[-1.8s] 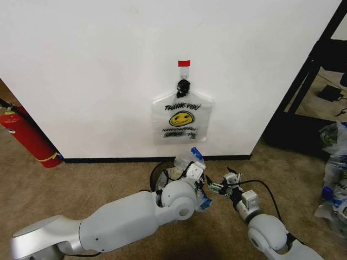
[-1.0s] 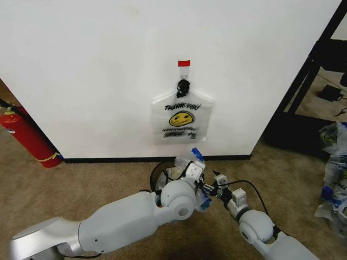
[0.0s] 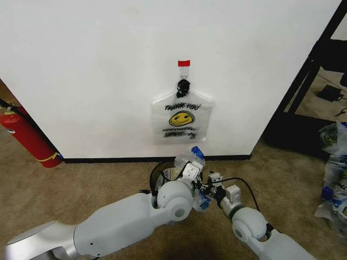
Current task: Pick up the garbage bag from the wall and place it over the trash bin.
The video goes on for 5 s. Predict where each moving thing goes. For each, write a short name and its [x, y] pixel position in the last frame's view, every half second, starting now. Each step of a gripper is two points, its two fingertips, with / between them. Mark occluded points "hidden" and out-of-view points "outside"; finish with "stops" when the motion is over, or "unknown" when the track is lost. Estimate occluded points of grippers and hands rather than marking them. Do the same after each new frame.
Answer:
red trash bin with black rim: [174, 190] [175, 191] [176, 192] [181, 190] [185, 189] [185, 189] [186, 189] [187, 190] [185, 189] [184, 189] [181, 188]
robot's left gripper: [196, 174]/[196, 174] [198, 175]/[198, 175] [196, 170]/[196, 170] [184, 169]/[184, 169] [160, 181]/[160, 181] [158, 173]/[165, 176] [182, 153]/[197, 168] [182, 153]/[196, 169] [187, 155]/[193, 163] [186, 146]/[187, 146] [170, 145]/[171, 145]
robot's right gripper: [209, 171]/[192, 178] [202, 178]/[191, 180] [197, 181]/[194, 182] [201, 178]/[200, 178] [208, 178]/[207, 178] [206, 179]/[205, 179] [208, 180]/[208, 180] [209, 179]/[209, 179] [208, 179]/[208, 179] [205, 176]/[205, 176] [203, 177]/[203, 176]

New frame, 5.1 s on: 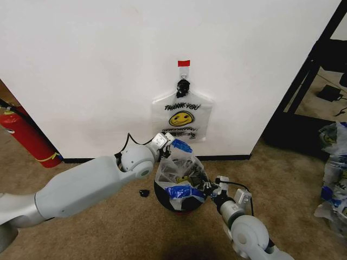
clear smiley garbage bag with blue handles: [181, 175] [178, 177] [178, 175] [176, 175] [176, 175] [174, 175] [173, 178] [172, 180] [171, 181] stops
robot's left gripper: [169, 145]/[169, 145] [157, 154]/[157, 154] [150, 165]/[150, 165] [141, 160]/[146, 163] [114, 153]/[130, 161] [154, 150]/[173, 160] [161, 151]/[176, 159] [165, 157]/[177, 165] [165, 161]/[174, 167] [173, 170]/[174, 171] [172, 167]/[172, 167]
robot's right gripper: [203, 177]/[203, 177] [202, 174]/[202, 173] [204, 167]/[204, 167] [202, 168]/[202, 167] [202, 168]/[201, 168] [200, 169]/[199, 169] [199, 170]/[199, 170] [198, 170]/[198, 170] stops

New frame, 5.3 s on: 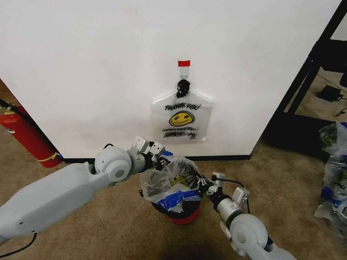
clear smiley garbage bag with blue handles: [171, 181] [171, 181] [170, 181] [170, 180] [170, 180] [170, 180] [167, 181] [168, 178] [169, 175] stops
red trash bin with black rim: [175, 191] [175, 191] [175, 191] [175, 191] [175, 191] [173, 191] [171, 190] [172, 186] [173, 183] stops
robot's left gripper: [167, 160]/[170, 162] [163, 156]/[174, 164] [145, 152]/[162, 161] [143, 154]/[157, 162] [151, 157]/[156, 160] [152, 156]/[152, 156] [145, 163]/[145, 163] [141, 167]/[141, 167] [140, 167]/[140, 167] [139, 165]/[139, 165] [133, 162]/[141, 164]
robot's right gripper: [196, 172]/[196, 172] [196, 172]/[196, 172] [196, 172]/[196, 171] [196, 171]/[195, 171] [196, 171]/[195, 171] [196, 172]/[195, 172] [191, 170]/[190, 170] [196, 162]/[195, 162] [196, 162]/[196, 162] [197, 162]/[197, 162] [199, 162]/[199, 162]

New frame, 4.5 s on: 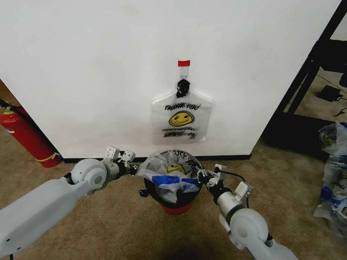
robot's left gripper: [139, 165]/[139, 165] [133, 162]/[141, 164] [115, 165]/[133, 170] [118, 160]/[136, 163] [116, 155]/[134, 155] [136, 148]/[155, 153] [168, 173]/[187, 186] [165, 181]/[181, 193] [168, 182]/[178, 188] [174, 187]/[174, 187] [175, 195]/[175, 195]

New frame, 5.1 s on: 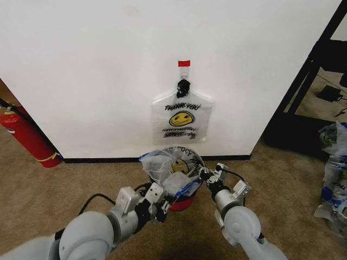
clear smiley garbage bag with blue handles: [172, 172] [173, 175] [175, 177] [174, 178] [174, 178] [175, 177] [180, 177] stops
red trash bin with black rim: [176, 179] [176, 179] [177, 179] [176, 180] [176, 180] [178, 180] [181, 178] stops
robot's left gripper: [175, 197]/[175, 197] [176, 210]/[176, 210] [179, 219]/[179, 219] [177, 215]/[178, 215] [175, 212]/[175, 212] [163, 208]/[169, 212] [152, 199]/[170, 208] [152, 195]/[170, 197] [163, 193]/[174, 196] [167, 192]/[170, 192] [164, 191]/[164, 191]
robot's right gripper: [200, 161]/[200, 161] [200, 161]/[200, 161] [202, 162]/[201, 162] [200, 163]/[199, 163] [201, 164]/[200, 164] [201, 162]/[201, 162] [205, 162]/[205, 162] [208, 161]/[207, 161] stops

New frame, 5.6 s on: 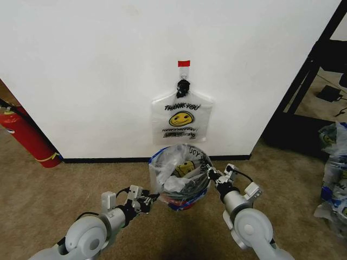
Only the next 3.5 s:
clear smiley garbage bag with blue handles: [180, 176] [180, 177] [180, 178] [180, 179] [176, 180] stops
robot's left gripper: [158, 195]/[158, 195] [158, 197]/[158, 197] [150, 192]/[160, 197] [135, 164]/[154, 170] [161, 166]/[169, 171] [174, 165]/[174, 165] [178, 174]/[178, 174] [176, 180]/[176, 181]
robot's right gripper: [207, 161]/[207, 161] [203, 164]/[203, 164] [206, 163]/[206, 163] [206, 163]/[206, 163] [200, 164]/[200, 163] [200, 164]/[200, 164] [202, 164]/[202, 164] [199, 163]/[199, 163]

